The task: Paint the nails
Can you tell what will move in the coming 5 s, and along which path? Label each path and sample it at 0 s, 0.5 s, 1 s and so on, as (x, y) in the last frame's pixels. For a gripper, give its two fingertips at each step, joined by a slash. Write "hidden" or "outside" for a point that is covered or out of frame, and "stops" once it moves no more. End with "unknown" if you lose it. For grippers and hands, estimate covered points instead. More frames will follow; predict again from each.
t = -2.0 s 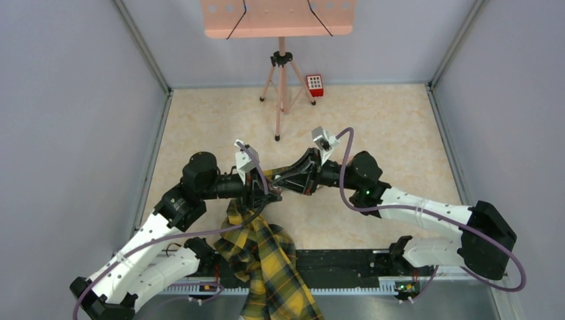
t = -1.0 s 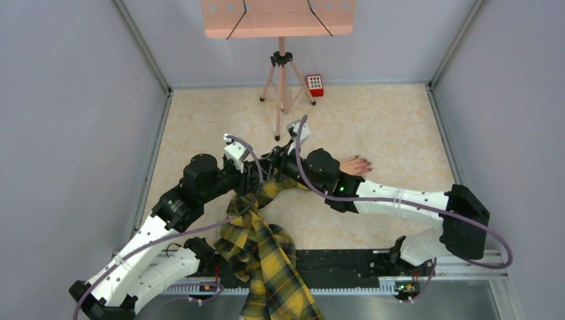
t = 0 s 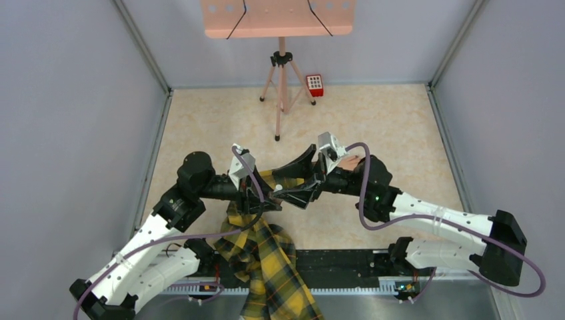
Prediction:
nail polish bottle with white cap: (276, 194) hidden hidden hidden (269, 174) (274, 193) (275, 202) (267, 191) (247, 167) hidden hidden
robot's left gripper: (283, 200)/(282, 207) (282, 201)/(282, 208) (271, 180)/(274, 185) (254, 171)/(260, 174) (270, 175)/(273, 181) (282, 201)/(281, 209) (282, 206)/(280, 213) (278, 195)/(279, 202) (250, 165)/(256, 168) (238, 163)/(244, 166) (262, 169)/(266, 174)
robot's right gripper: (272, 192)/(272, 172) (267, 192)/(267, 190) (258, 171)/(259, 169) (247, 159)/(250, 158) (272, 150)/(288, 140) (278, 196)/(275, 170) (274, 203)/(270, 192) (266, 187)/(266, 185) (241, 155)/(242, 153) (235, 151)/(237, 151) (263, 147)/(287, 137)

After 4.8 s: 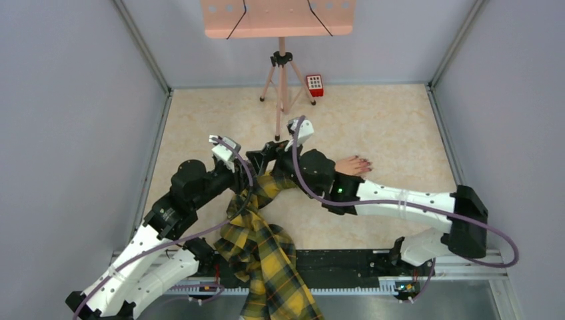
nail polish bottle with white cap: hidden hidden (275, 202) (272, 203) (266, 189) hidden (280, 160) hidden hidden hidden hidden
robot's left gripper: (253, 164)/(258, 168) (279, 191)/(280, 198) (281, 209)/(279, 216) (280, 212)/(278, 219) (275, 187)/(277, 193) (253, 170)/(259, 174) (247, 163)/(266, 181) (224, 153)/(249, 163) (214, 151)/(242, 157) stops
robot's right gripper: (248, 151)/(269, 144) (282, 169)/(295, 146) (276, 215)/(267, 187) (267, 205)/(266, 203) (257, 183)/(257, 180) (244, 162)/(246, 160) (271, 150)/(273, 149) (318, 146)/(320, 146) (370, 142)/(372, 143) (368, 140)/(370, 141) (368, 135)/(370, 136)

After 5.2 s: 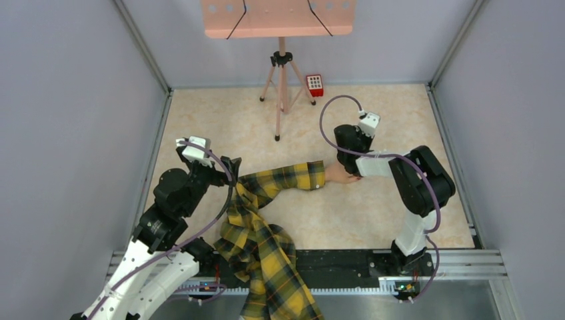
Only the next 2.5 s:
robot's left gripper: (212, 151)/(240, 158) (211, 151)/(239, 158) (210, 151)/(239, 158) (210, 151)/(239, 157) (201, 155)/(228, 153) (174, 154)/(203, 145)
robot's right gripper: (368, 138)/(370, 139) (368, 141)/(371, 143) (365, 139)/(373, 143) (355, 137)/(376, 144) (367, 130)/(392, 138) (387, 135)/(416, 141)

